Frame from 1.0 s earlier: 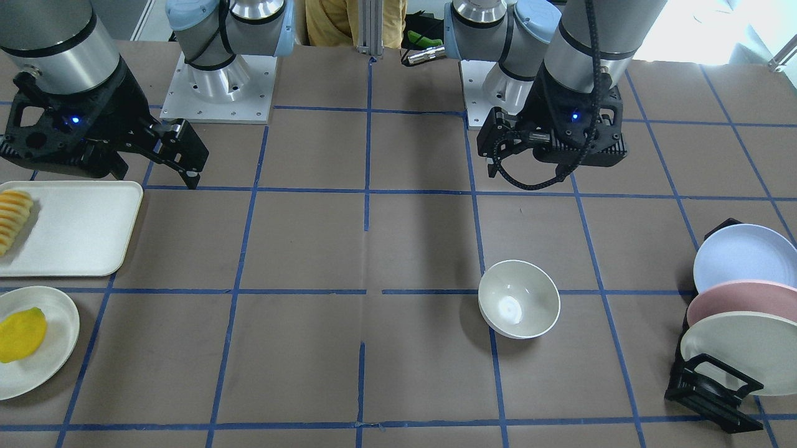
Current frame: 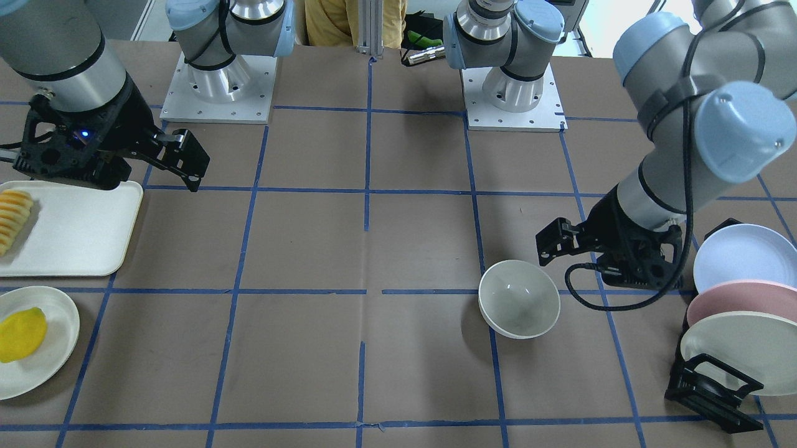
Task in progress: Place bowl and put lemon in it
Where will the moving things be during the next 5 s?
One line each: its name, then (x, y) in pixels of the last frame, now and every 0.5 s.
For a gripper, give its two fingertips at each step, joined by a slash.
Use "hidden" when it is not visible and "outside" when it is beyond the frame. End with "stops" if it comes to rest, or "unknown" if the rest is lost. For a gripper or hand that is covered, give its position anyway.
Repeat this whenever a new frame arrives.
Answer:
white bowl: (519, 299) (519, 299) (519, 299) (519, 299) (519, 299) (476, 294) (427, 289) (377, 284) (369, 284) stops
yellow lemon: (20, 335) (20, 335) (20, 335) (20, 335) (20, 335) (16, 299) (12, 258) (8, 218) (76, 221) (156, 232) (234, 244)
robot's left gripper: (595, 266)/(542, 260) (588, 302)/(542, 298) (575, 303)/(533, 300) (567, 305)/(531, 302) (547, 307)/(545, 307) (549, 307)/(549, 307) (509, 297)/(509, 297) (415, 287)/(415, 287) (402, 287)/(402, 287) (431, 292)/(398, 292) (510, 259)/(457, 255)
robot's right gripper: (195, 187)/(130, 177) (148, 221)/(86, 211) (62, 285)/(4, 284) (35, 317)/outside (42, 331)/outside (44, 336)/outside (26, 328)/outside (15, 237)/outside (112, 207)/(71, 196) (174, 216)/(132, 207) (271, 245)/(231, 237)

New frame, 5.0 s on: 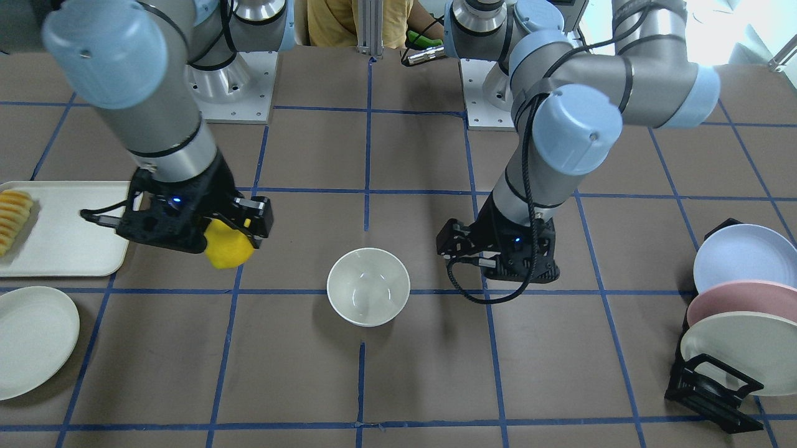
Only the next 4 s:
yellow lemon: (228, 243) (290, 259) (352, 274) (365, 283) (366, 290) stops
robot's left gripper: (503, 265)/(450, 261) (551, 196)/(492, 193) (554, 188)/(496, 186) stops
robot's right gripper: (258, 242)/(218, 235) (343, 257)/(306, 251) (381, 271)/(346, 269) (384, 281)/(351, 279) (384, 285)/(351, 283) (389, 285)/(348, 283) (376, 267)/(326, 264) (295, 246)/(237, 240) (247, 221)/(188, 215)

